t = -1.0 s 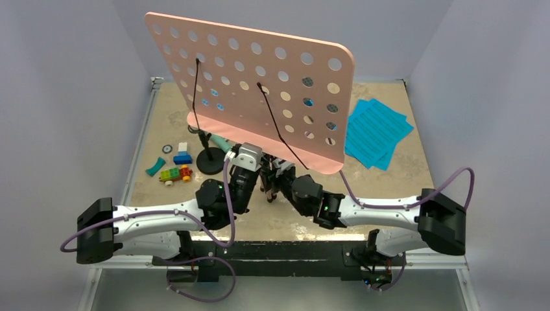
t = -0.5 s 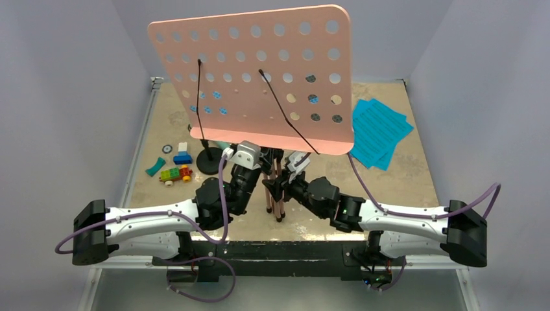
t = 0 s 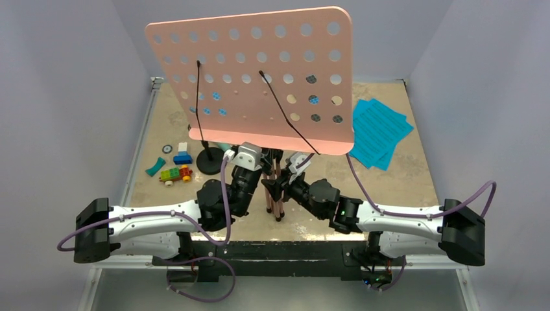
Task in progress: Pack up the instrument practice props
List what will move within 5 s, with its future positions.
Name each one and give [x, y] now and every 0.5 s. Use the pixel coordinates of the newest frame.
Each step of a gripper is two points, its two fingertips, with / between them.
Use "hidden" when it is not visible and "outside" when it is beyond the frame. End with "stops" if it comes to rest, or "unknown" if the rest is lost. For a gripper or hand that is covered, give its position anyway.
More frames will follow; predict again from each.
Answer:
pink music stand: [260, 95] [261, 99] [262, 101] [263, 101] [272, 102] [275, 107] [285, 103] [280, 92] [242, 126] [237, 136] [247, 135]
robot's left gripper: [266, 131]/[272, 133] [266, 132]/[272, 134] [267, 133]/[273, 135] [269, 133]/[275, 136] [256, 128]/[282, 136] [249, 133]/[281, 144] [243, 154]/[269, 168] [237, 176]/[256, 189] [250, 185]/[270, 199] [252, 181]/[272, 194] [250, 179]/[271, 191]
robot's right gripper: [263, 180]/[272, 171] [260, 179]/[278, 165] [256, 170]/[268, 161] [260, 172]/[270, 163] [264, 172]/[275, 163] [266, 174]/[277, 165] [269, 172]/[280, 164] [272, 172]/[283, 164] [277, 187]/[288, 178] [276, 190]/[286, 182] [284, 195]/[294, 187]

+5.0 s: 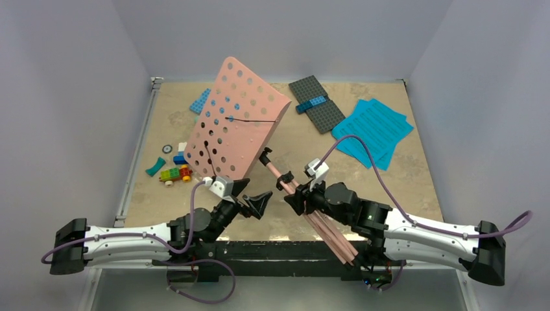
pink music stand: [248, 135] [263, 127] [272, 123] [283, 121] [301, 115] [308, 122] [304, 126] [297, 129] stops
robot's left gripper: [250, 178]/[271, 191] [248, 177]/[269, 189] [247, 178]/[267, 191] [246, 177]/[266, 190] [247, 175]/[267, 188] [241, 175]/[261, 187] [239, 176]/[259, 187] [241, 181]/[261, 191] [239, 185]/[260, 194] [231, 183]/[255, 190] [226, 187]/[252, 186]
robot's right gripper: [285, 195]/[295, 187] [294, 190]/[304, 183] [300, 190]/[310, 183] [309, 187]/[319, 181] [313, 176]/[324, 173] [312, 171]/[323, 172] [305, 166]/[315, 169] [296, 170]/[306, 172] [291, 159]/[307, 160] [303, 161]/[321, 155] [313, 180]/[332, 173]

